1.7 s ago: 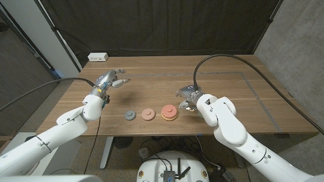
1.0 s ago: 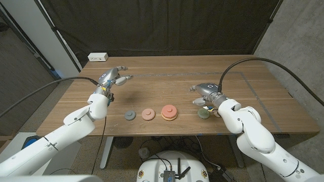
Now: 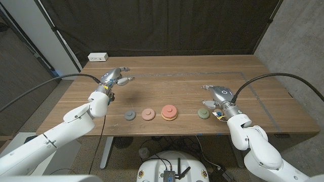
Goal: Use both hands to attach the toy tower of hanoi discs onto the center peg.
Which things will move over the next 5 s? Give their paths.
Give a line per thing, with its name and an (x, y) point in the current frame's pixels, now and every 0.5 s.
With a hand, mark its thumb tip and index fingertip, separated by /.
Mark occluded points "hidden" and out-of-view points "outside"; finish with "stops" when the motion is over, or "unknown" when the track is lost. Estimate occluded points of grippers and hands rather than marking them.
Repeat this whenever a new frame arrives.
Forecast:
left hand: (135, 78)/(130, 70) (136, 82)/(133, 72) (137, 85)/(136, 75) (137, 88)/(138, 78) (138, 90)/(141, 81) (140, 95)/(144, 85) (141, 101)/(146, 90) (140, 106)/(148, 95) (139, 110)/(150, 98) (139, 113)/(151, 101) (140, 116)/(153, 104)

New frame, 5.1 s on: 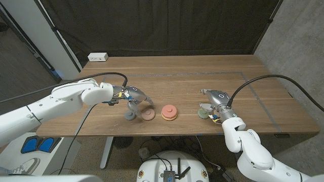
left hand: (140, 117)/(153, 105) (141, 118)/(154, 105) (142, 119)/(154, 105) (143, 120)/(155, 108) (143, 121)/(155, 109) (144, 121)/(155, 109) (144, 121)/(154, 110) (144, 122)/(154, 111) (143, 122)/(153, 111) (143, 122)/(153, 111) (144, 119)/(154, 108)

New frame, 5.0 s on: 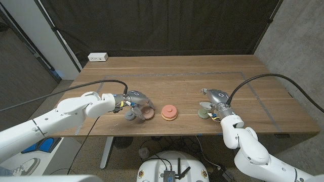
light pink disc: (147, 113) (147, 110) (147, 106) (150, 104) (154, 103) (158, 103) (162, 104) (166, 105) (169, 106) stops
left hand: (144, 119)/(154, 108) (144, 116)/(153, 104) (143, 113)/(153, 102) (147, 111)/(157, 100) (150, 110)/(161, 99) (154, 110)/(165, 99) (158, 111)/(169, 100) (162, 112)/(173, 101) (164, 112)/(176, 102) stops

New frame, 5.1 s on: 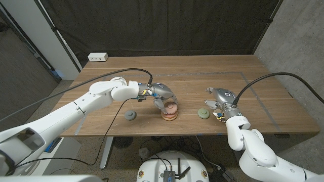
left hand: (166, 113)/(177, 103) (166, 113)/(177, 104) (165, 114)/(177, 104) (165, 116)/(176, 106) (165, 116)/(176, 106) (165, 116)/(176, 106) (165, 116)/(177, 106) (164, 116)/(177, 107) (163, 116)/(176, 105) (161, 112)/(172, 99) (158, 107)/(166, 95)

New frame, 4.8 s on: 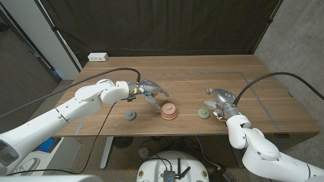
left hand: (159, 109)/(169, 96) (155, 104)/(162, 92) (151, 101)/(156, 88) (149, 99)/(152, 87) (145, 98)/(148, 86) (139, 97)/(142, 86) (136, 97)/(137, 85) (135, 95)/(136, 84) stops
right hand: (204, 102)/(205, 92) (204, 100)/(205, 90) (205, 99)/(206, 88) (206, 98)/(207, 87) (207, 98)/(208, 88) (207, 100)/(208, 89) (207, 101)/(208, 90) (206, 104)/(208, 92) (205, 107)/(207, 95) (204, 111)/(207, 97) (203, 113)/(206, 100)

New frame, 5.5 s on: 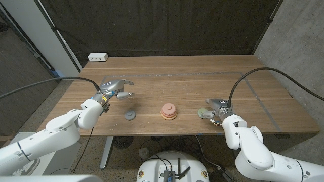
green disc: (204, 113) (204, 113) (204, 113) (204, 113) (204, 113) (204, 113) (204, 114) (203, 114) (202, 111) (201, 108) (200, 107)
right hand: (201, 114)/(206, 102) (201, 115)/(205, 103) (200, 116)/(205, 105) (200, 118)/(204, 106) (199, 119)/(204, 107) (200, 118)/(204, 106) (200, 118)/(204, 108) (199, 119)/(202, 108) (199, 116)/(201, 105) (197, 113)/(200, 102) (196, 111)/(199, 100)

